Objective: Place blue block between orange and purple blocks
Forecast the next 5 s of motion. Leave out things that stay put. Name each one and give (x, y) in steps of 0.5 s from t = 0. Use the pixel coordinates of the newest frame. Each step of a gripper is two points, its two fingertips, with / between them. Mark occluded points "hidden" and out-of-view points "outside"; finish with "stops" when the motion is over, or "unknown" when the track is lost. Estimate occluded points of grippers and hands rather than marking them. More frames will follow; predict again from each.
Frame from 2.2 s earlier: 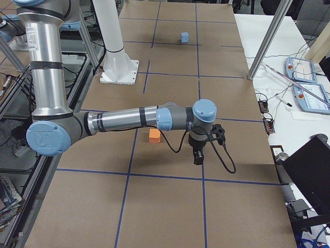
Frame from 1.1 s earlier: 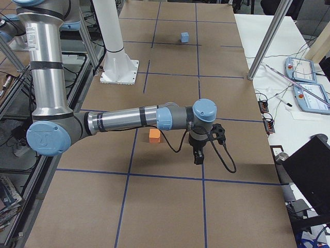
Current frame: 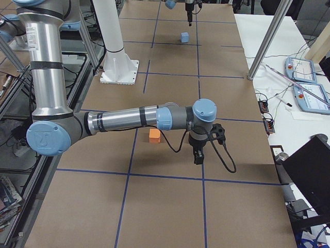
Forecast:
blue block: (185, 37) (185, 37) (185, 37) (185, 39) (186, 48) (186, 57) (182, 66) (180, 71) stops
robot's left gripper: (187, 24)/(188, 29) (184, 32)/(185, 37) (182, 37)/(183, 43) (183, 39)/(184, 43) (190, 45)/(190, 48) (183, 62)/(183, 66) (178, 71)/(178, 75) (182, 64)/(182, 71) (188, 39)/(188, 45) (192, 10)/(191, 15) outside/(184, 1)
robot's right gripper: (192, 146)/(196, 162) (192, 146)/(196, 162) (192, 146)/(196, 163) (192, 146)/(196, 163) (192, 146)/(196, 163) (192, 146)/(196, 163) (191, 147)/(195, 164) (191, 146)/(195, 163) (191, 146)/(195, 163) (191, 143)/(195, 160) (195, 121)/(200, 136)

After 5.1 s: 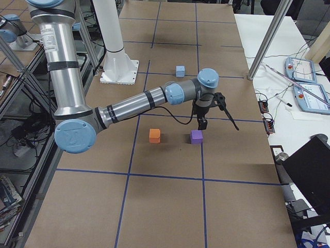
blue block: (180, 71) (180, 71) (180, 71) (180, 71) (180, 71) (180, 71) (187, 75) (184, 94) (180, 113) (177, 133) (175, 135)
robot's right gripper: (195, 115)/(200, 129) (190, 81)/(193, 92) (184, 65)/(185, 74) (183, 64)/(183, 72) (181, 68)/(181, 76) (180, 70)/(181, 76) (187, 73)/(187, 78) (190, 92)/(191, 97) (183, 117)/(184, 124) (177, 131)/(177, 138) (179, 127)/(179, 140)

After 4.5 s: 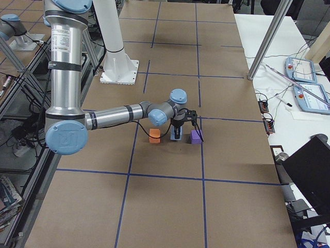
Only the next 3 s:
robot's right gripper: (177, 131)/(177, 138) (179, 127)/(179, 140) (186, 135)/(187, 149) (185, 145)/(189, 161) (183, 146)/(187, 163) stops

